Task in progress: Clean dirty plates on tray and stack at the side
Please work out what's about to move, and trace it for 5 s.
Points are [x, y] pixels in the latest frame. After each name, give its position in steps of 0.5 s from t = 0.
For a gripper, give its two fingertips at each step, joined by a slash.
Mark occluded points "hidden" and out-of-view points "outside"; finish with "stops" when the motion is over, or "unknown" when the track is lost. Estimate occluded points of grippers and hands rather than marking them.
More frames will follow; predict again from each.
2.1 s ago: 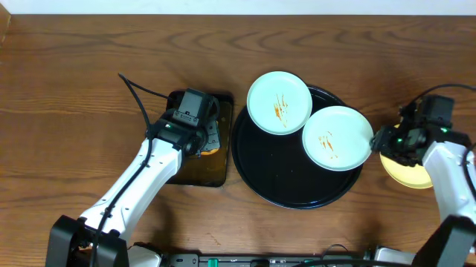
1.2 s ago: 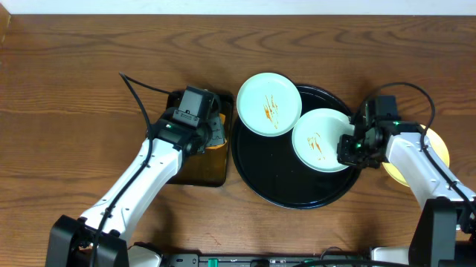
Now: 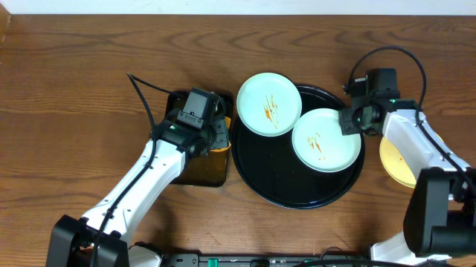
pale green plate: [326, 140] [327, 140] [327, 140] [323, 144] [311, 156] [300, 161] [293, 160] [290, 160] [287, 159] [285, 155] [284, 154]
pale green plate: [269, 105] [269, 105] [269, 105] [269, 105] [269, 105] [269, 103] [268, 100] [268, 99] [275, 95] [291, 92] [295, 91]
orange sponge: [219, 134] [219, 134] [219, 134] [219, 134] [225, 135] [247, 140] [261, 145] [283, 153] [283, 158] [270, 153] [268, 148]
robot's left gripper: [217, 133]/[218, 133] [217, 133]/[218, 133] [217, 133]/[218, 133] [216, 133]/[218, 133] [217, 134]/[218, 134] [244, 140]/[245, 140] [257, 147]/[259, 147] [280, 153]/[281, 154] [279, 161]/[281, 162] [266, 150]/[267, 150] [267, 133]/[269, 134]
robot's right gripper: [341, 122]/[357, 119] [337, 129]/[354, 127] [336, 122]/[353, 119] [338, 130]/[352, 128] [334, 148]/[338, 147] [330, 153]/[331, 153] [324, 158]/[324, 158] [322, 158]/[322, 158] [323, 159]/[323, 159] [325, 162]/[325, 162] [326, 162]/[326, 162]

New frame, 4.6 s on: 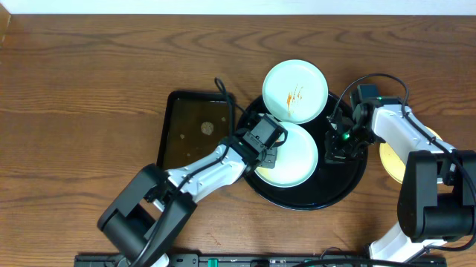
pale green plate: [284, 154] [284, 154] [285, 156] [287, 159] [286, 159] [285, 159] [289, 153] [303, 142] [322, 130] [324, 155] [325, 161]
pale green plate: [295, 91] [295, 91] [288, 92] [277, 94] [275, 95] [272, 95] [273, 99] [275, 102] stops
orange sponge: [267, 151] [268, 147] [272, 152] [278, 162] [277, 162] [276, 162] [266, 152] [248, 135] [221, 123] [213, 125] [244, 130]
robot's left gripper: [262, 149]/[264, 149] [266, 135]/[268, 135] [261, 150]/[263, 150] [276, 165]/[277, 165] [279, 171]/[280, 172] [273, 169]/[274, 169] [267, 149]/[268, 149] [239, 130]/[241, 130] [215, 123]/[217, 123] [208, 124]/[210, 124] [240, 128]/[241, 128]
robot's right gripper: [325, 162]/[326, 162] [326, 162]/[326, 162] [317, 162]/[325, 164] [312, 154]/[322, 155] [316, 158]/[321, 158] [314, 160]/[314, 160] [318, 151]/[318, 151] [335, 141]/[335, 141] [357, 127]/[357, 127] [356, 147]/[356, 147] [358, 153]/[358, 153]

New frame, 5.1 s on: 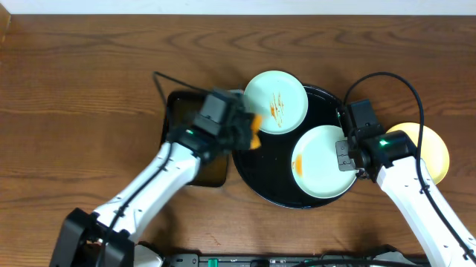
pale green plate: [325, 162] [324, 162] [324, 165] [323, 165] [323, 165] [323, 165] [323, 165] [324, 166] [319, 164] [315, 162] [313, 162]
orange sponge: [251, 131] [298, 157] [285, 171] [283, 168] [290, 168] [280, 176] [282, 170] [302, 166] [290, 163] [278, 159] [256, 149]
robot's left gripper: [254, 132]/[256, 132] [295, 157]/[296, 158] [283, 170]/[285, 171] [281, 164]/[283, 165] [290, 171]/[291, 171] [271, 169]/[272, 170] [279, 158]/[280, 158] [298, 168]/[299, 168] [285, 169]/[286, 170] [274, 156]/[275, 156] [248, 144]/[249, 144]
robot's right gripper: [358, 153]/[358, 153] [355, 154]/[355, 154] [355, 155]/[355, 155] [355, 155]/[355, 155] [355, 155]/[355, 155] [355, 156]/[355, 156] [355, 156]/[355, 156] [355, 156]/[355, 156] [353, 157]/[353, 157] [354, 157]/[354, 157] [347, 152]/[357, 152]

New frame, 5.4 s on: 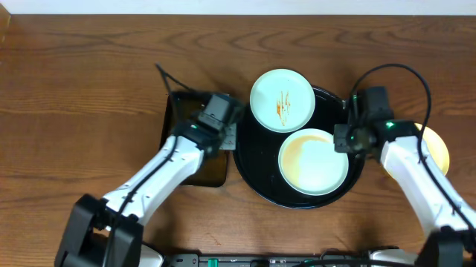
pale green plate: [313, 162] [313, 162] [304, 158] [296, 160] [299, 150] [318, 135] [328, 129] [328, 125] [327, 122] [364, 122] [400, 130]
orange sponge: [227, 134] [217, 132] stops
robot's right gripper: [338, 140]/[352, 141] [335, 150]/[345, 151] [333, 157]/[333, 157] [322, 158]/[322, 158] [328, 140]/[328, 140] [359, 123]/[359, 123] [359, 120]/[359, 120] [346, 118]/[346, 118] [351, 114]/[351, 114] [386, 115]/[386, 115] [445, 143]/[445, 143]

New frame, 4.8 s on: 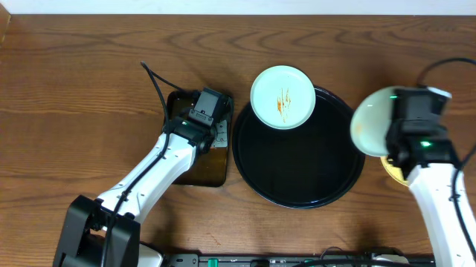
pale green plate: [385, 122] [415, 141] [414, 155] stops
pale green plate: [283, 97] [283, 97] [283, 97] [283, 97] [283, 97] [283, 97] [285, 107] [291, 126] [293, 135] [290, 141] [288, 143]
orange sponge: [217, 132] [217, 132] [216, 134] [216, 134] [216, 134] [216, 134] [216, 134] [226, 124] [259, 118] [291, 135] [304, 147]
robot's left gripper: [209, 130]/[211, 130] [209, 131]/[210, 131] [209, 131]/[210, 131] [209, 131]/[210, 131] [209, 131]/[210, 132] [209, 131]/[210, 132] [209, 131]/[210, 132] [213, 125]/[215, 126] [254, 114]/[255, 114] [292, 133]/[294, 134] [306, 146]/[307, 147]
robot's right gripper: [424, 129]/[424, 129] [453, 156]/[453, 156] [424, 139]/[439, 151] [354, 122]/[371, 126] [327, 81]/[348, 80] [311, 102]/[324, 104] [313, 112]/[313, 113] [326, 124]/[326, 124] [322, 136]/[322, 136] [322, 141]/[322, 141] [318, 142]/[318, 142]

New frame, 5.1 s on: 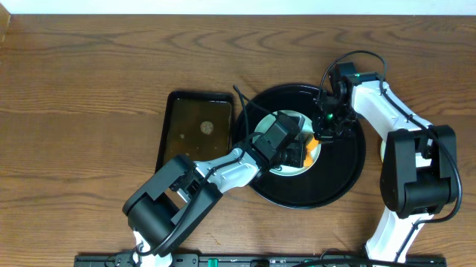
pale green plate: [287, 143] [286, 142] [286, 140] [286, 140] [285, 141] [275, 141] [271, 136] [292, 137] [323, 145] [329, 133] [330, 117]
orange sponge: [306, 150] [288, 141] [271, 130] [256, 131] [228, 134] [217, 136] stops
robot's left gripper: [304, 150]/[305, 150] [280, 134]/[281, 134] [261, 139]/[262, 139] [254, 130]/[255, 130] [214, 133]/[215, 133] stops
robot's right gripper: [318, 142]/[318, 142] [319, 143]/[319, 143] [319, 143]/[319, 143] [319, 143]/[319, 143] [315, 136]/[317, 136] [302, 142]/[302, 142] [300, 134]/[300, 134] [326, 117]/[326, 117] [360, 140]/[360, 140] [367, 137]/[367, 137] [359, 111]/[359, 111]

